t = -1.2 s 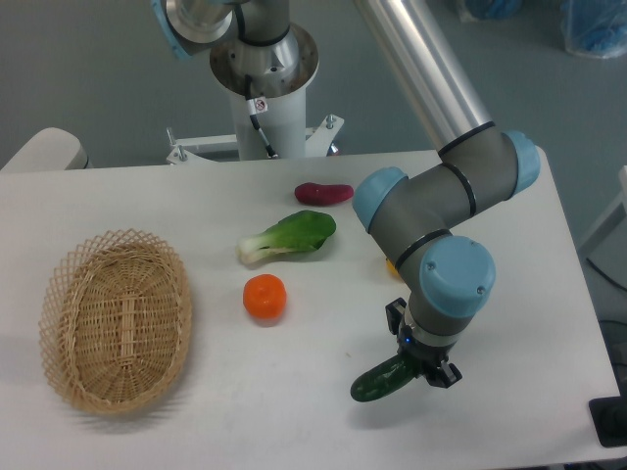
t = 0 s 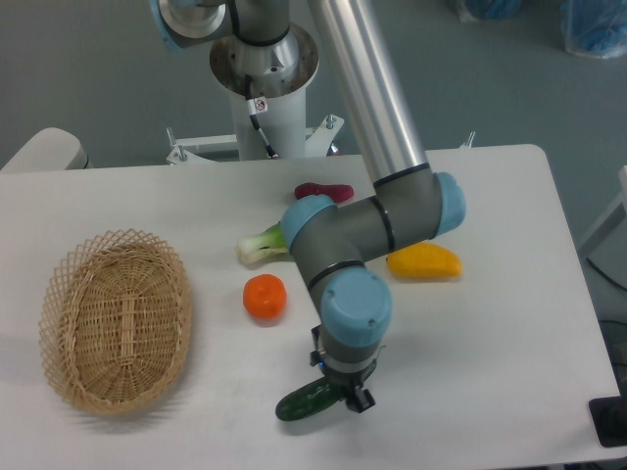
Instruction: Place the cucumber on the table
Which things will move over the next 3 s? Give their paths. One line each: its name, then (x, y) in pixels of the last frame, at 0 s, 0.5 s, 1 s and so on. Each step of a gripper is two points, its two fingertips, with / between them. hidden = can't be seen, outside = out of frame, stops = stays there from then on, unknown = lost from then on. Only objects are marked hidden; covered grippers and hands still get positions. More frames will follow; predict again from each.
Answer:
dark green cucumber: (324, 393) (291, 374) (277, 368) stops
gripper: (342, 389)/(340, 386) (303, 368)/(301, 365) (300, 387)/(279, 338) (322, 403)/(297, 352) (389, 403)/(356, 353) (433, 387)/(399, 338) (451, 376)/(417, 327)

